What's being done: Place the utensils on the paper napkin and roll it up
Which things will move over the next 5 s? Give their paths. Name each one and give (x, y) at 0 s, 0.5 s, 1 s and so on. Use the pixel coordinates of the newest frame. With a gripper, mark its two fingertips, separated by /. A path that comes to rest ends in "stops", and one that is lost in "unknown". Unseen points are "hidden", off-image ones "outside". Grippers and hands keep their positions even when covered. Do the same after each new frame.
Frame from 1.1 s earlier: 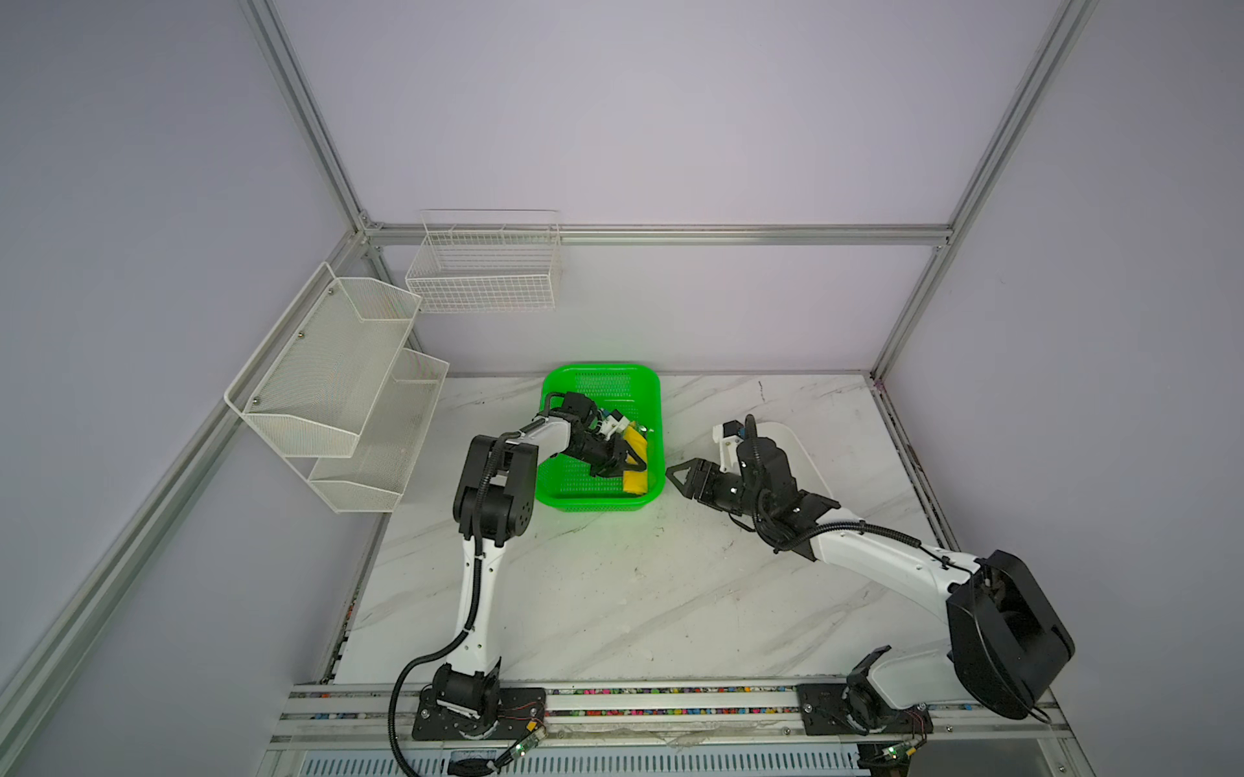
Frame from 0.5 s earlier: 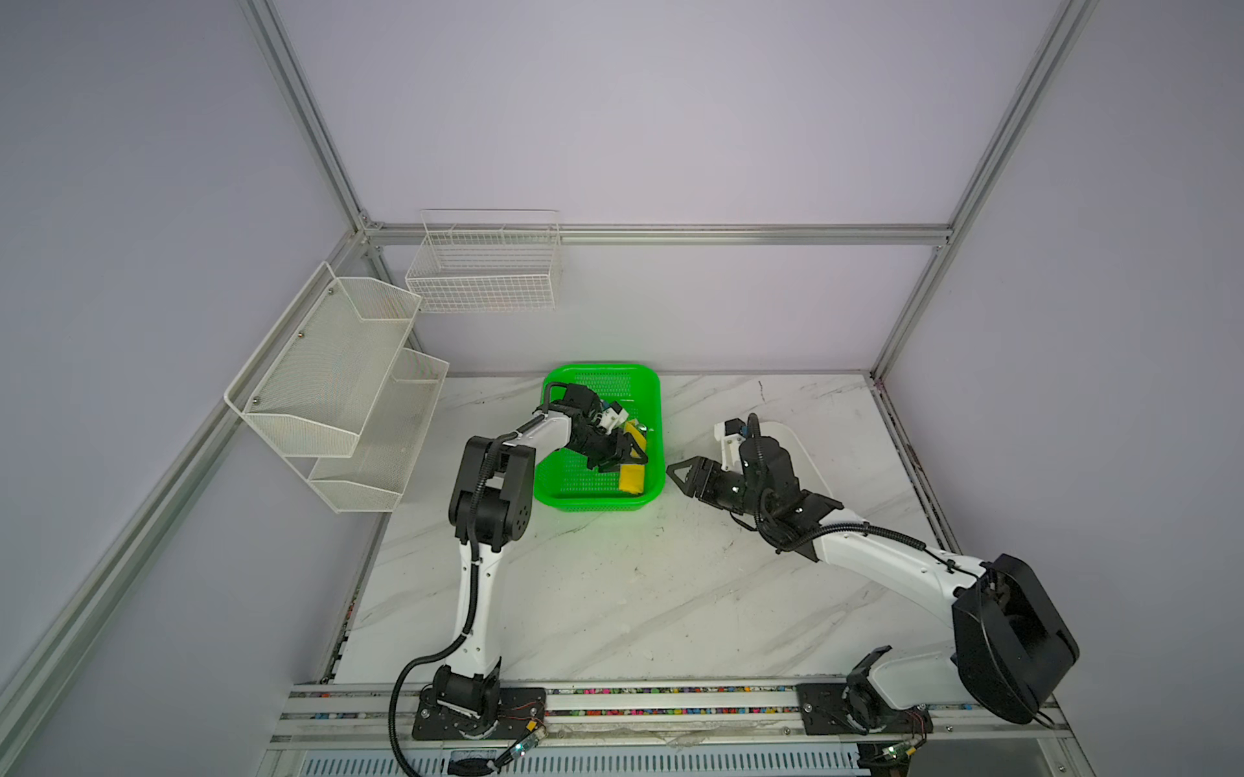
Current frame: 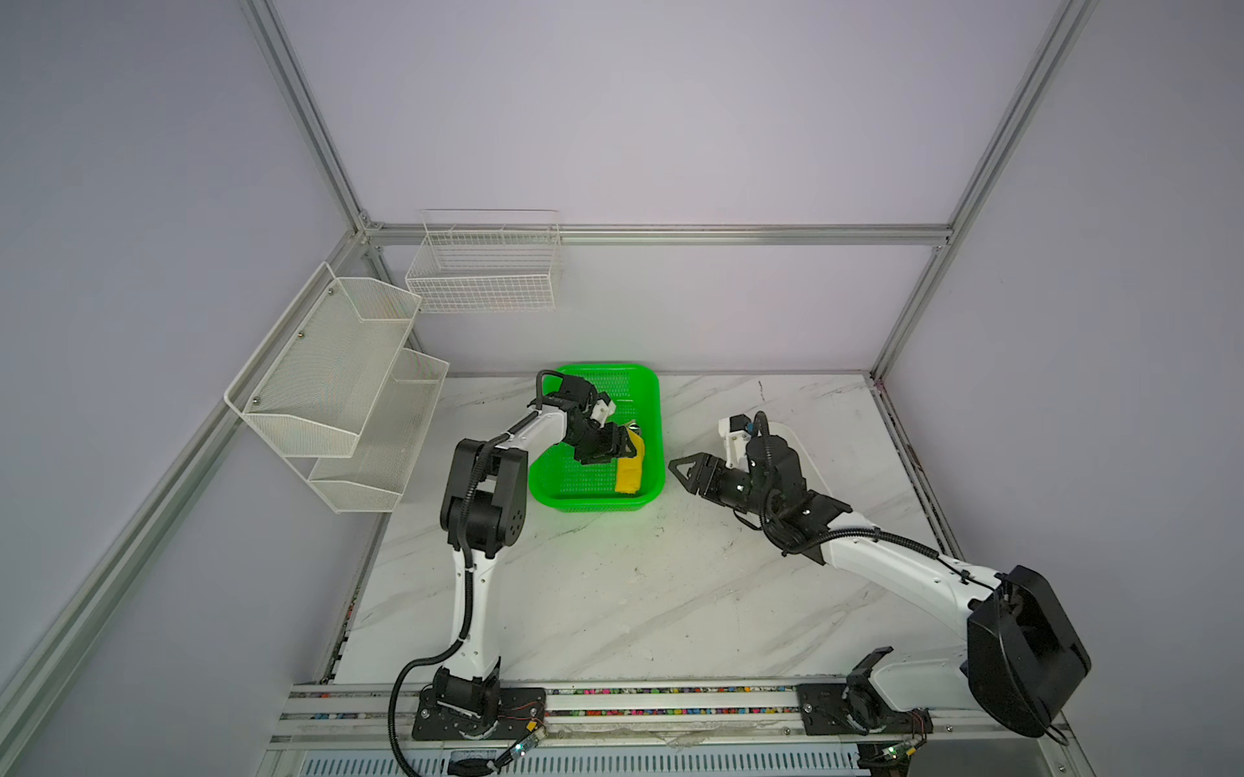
robot's left gripper: (612, 458)/(636, 453) (617, 463)/(627, 461) (627, 463)/(633, 461) (633, 459)/(639, 457) (628, 463)/(637, 460) (570, 430)/(604, 431) (453, 476)/(507, 462) (446, 488)/(497, 476) (460, 475)/(509, 467) stops
robot's right gripper: (671, 464)/(688, 472) (671, 464)/(688, 472) (671, 465)/(688, 473) (670, 473)/(688, 482) (678, 472)/(696, 481) (764, 433)/(803, 446) (814, 458)/(857, 473) (792, 447)/(835, 454) (789, 453)/(832, 457) (799, 444)/(846, 454) (800, 444)/(846, 454)

